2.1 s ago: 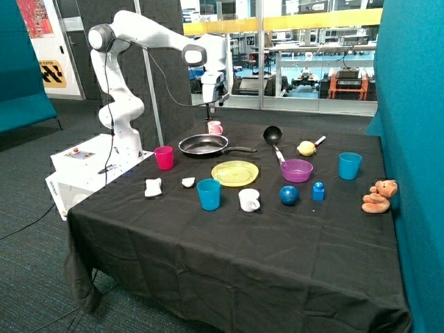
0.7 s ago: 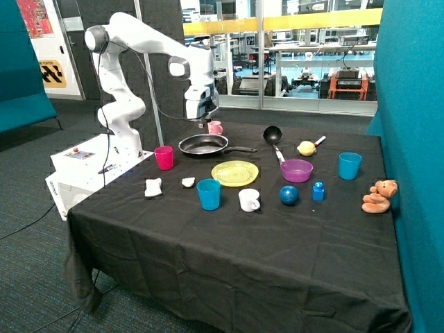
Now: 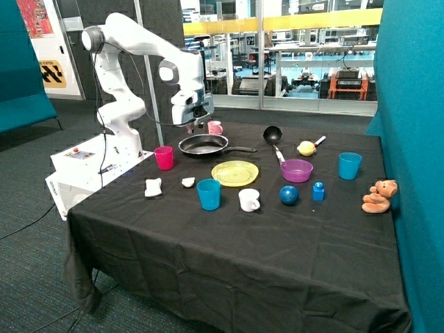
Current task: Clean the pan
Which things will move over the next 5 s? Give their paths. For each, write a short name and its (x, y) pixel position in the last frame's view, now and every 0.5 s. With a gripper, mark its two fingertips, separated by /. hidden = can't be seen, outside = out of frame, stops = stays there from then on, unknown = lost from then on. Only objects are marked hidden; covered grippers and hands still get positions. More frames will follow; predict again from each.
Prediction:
gripper: (193, 132)/(200, 129) (182, 137)/(197, 131) (173, 143)/(190, 137) (161, 148)/(180, 143) (153, 153)/(173, 148) (146, 157)/(167, 153) (142, 164)/(163, 159) (147, 170)/(156, 168) (150, 174)/(151, 174) (148, 176)/(155, 174) (141, 181)/(160, 176)

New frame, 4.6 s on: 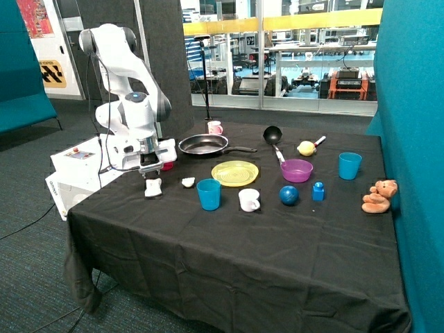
white sponge: (153, 187) (153, 187) (153, 187) (153, 187) (153, 187) (153, 187) (153, 187) (154, 187) (154, 186) (158, 179) (162, 173)
gripper: (147, 176)/(156, 174) (140, 181)/(159, 176) (140, 185)/(160, 180) (143, 187)/(163, 181) (145, 189)/(165, 183) (145, 190)/(164, 184) (148, 189)/(160, 186) (149, 189)/(160, 186) (154, 187)/(155, 187) (155, 183)/(156, 183) (160, 175)/(160, 175)

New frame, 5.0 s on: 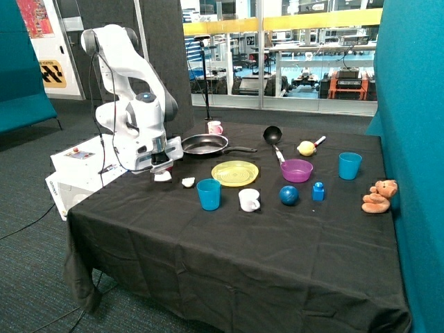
white sponge: (162, 173) (172, 165) (184, 157) (196, 148) (205, 142) (210, 138) (213, 134) (213, 133) (210, 132) (207, 133) (204, 135)
gripper: (160, 175)/(160, 175) (168, 166)/(169, 166) (180, 158)/(181, 158) (193, 150)/(193, 150) (202, 145)/(202, 145) (208, 141)/(208, 141) (211, 137)/(211, 137) (211, 136)/(211, 136) (208, 135)/(208, 135) (205, 136)/(205, 135) (203, 138)/(202, 138)

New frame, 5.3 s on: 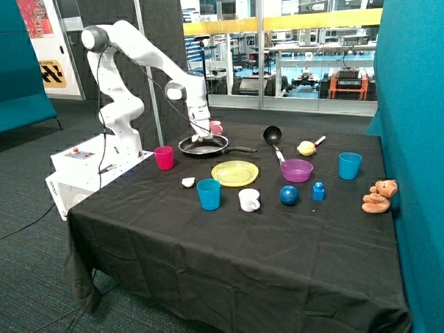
white sponge: (203, 137) (199, 140) (199, 143) (199, 145) (196, 145) (197, 143) (200, 141) (208, 140) (215, 141) (217, 145) (211, 148)
gripper: (200, 140)/(200, 140) (197, 144)/(197, 143) (198, 146)/(197, 146) (197, 149)/(197, 149) (194, 149)/(194, 149) (196, 146)/(195, 146) (199, 144)/(199, 143) (207, 142)/(207, 142) (214, 144)/(214, 144) (217, 149)/(217, 149) (210, 152)/(210, 152)

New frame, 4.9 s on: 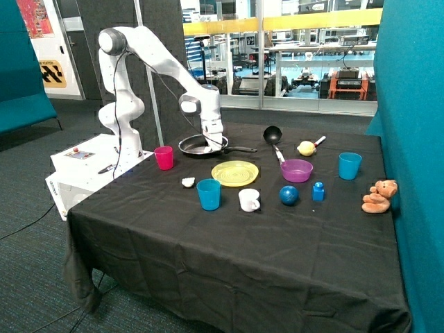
white sponge: (213, 148) (205, 148) (199, 146) (196, 142) (198, 138) (204, 137) (209, 139) (210, 142) (210, 145) (206, 147) (201, 148)
gripper: (212, 152)/(212, 152) (203, 152)/(202, 151) (196, 149)/(196, 149) (193, 145)/(193, 145) (197, 141)/(196, 141) (204, 140)/(204, 140) (208, 142)/(208, 142) (209, 145)/(209, 145) (208, 148)/(208, 148) (205, 152)/(204, 151) (198, 152)/(198, 152)

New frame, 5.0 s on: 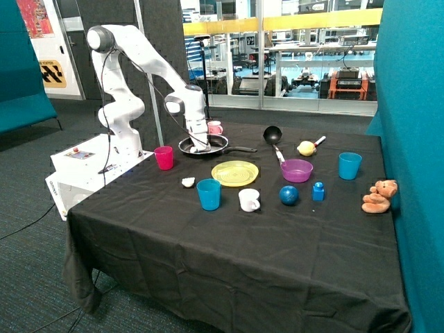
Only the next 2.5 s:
white sponge: (201, 148) (200, 144) (203, 137) (205, 131) (205, 127) (201, 125)
gripper: (198, 152)/(198, 152) (199, 147)/(198, 147) (201, 141)/(201, 141) (204, 135)/(204, 135) (203, 129)/(203, 129) (197, 130)/(197, 129)

